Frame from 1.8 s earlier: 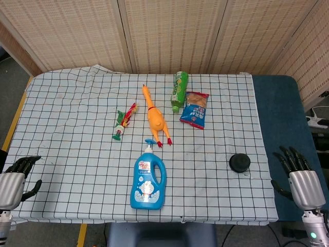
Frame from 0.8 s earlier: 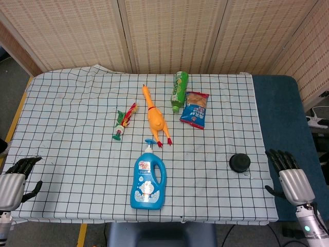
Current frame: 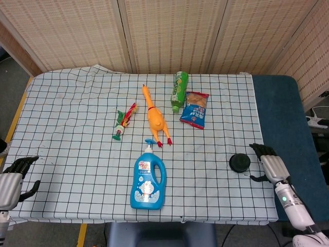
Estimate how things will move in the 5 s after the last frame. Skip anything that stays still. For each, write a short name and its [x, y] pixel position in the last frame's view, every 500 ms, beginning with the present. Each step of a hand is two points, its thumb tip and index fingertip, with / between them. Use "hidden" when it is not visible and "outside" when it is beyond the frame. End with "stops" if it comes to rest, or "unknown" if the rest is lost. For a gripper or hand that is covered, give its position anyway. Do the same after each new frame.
black dice cup cover: [240, 163] [240, 163] [240, 163] [241, 164] [234, 156] [243, 151] [254, 151] [234, 155] [248, 154] [232, 157] [240, 159]
black round base with dice: [239, 163] [239, 163] [239, 163] [240, 165] [233, 157] [242, 151] [253, 151] [232, 156] [246, 155] [232, 158] [240, 159]
right robot hand: [250, 177]/[250, 145] [242, 175]/[240, 145] [238, 175]/[235, 148] [239, 175]/[237, 154] [232, 167]/[231, 145] [242, 163]/[240, 140] [252, 160]/[250, 139] [230, 167]/[231, 142] [246, 166]/[244, 144] [232, 169]/[228, 146] [241, 170]/[237, 147]

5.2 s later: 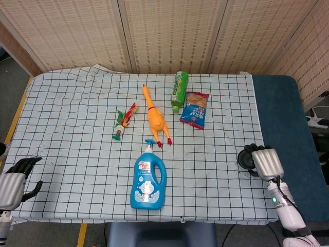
black dice cup cover: [248, 159] [230, 161] [244, 160] [242, 159] [244, 161] [245, 162] [245, 162] [247, 162] [259, 160] [273, 165] [275, 167]
black round base with dice: [247, 160] [229, 162] [243, 160] [241, 160] [243, 161] stops
right robot hand: [249, 170]/[245, 147] [231, 173]/[225, 150] [244, 171]/[240, 149] [242, 170]/[238, 149] [244, 172]/[240, 150] [248, 172]/[244, 149] [250, 171]/[246, 149] [252, 170]/[249, 153] [265, 170]/[264, 152] [277, 175]/[277, 155] [280, 178]/[280, 141]

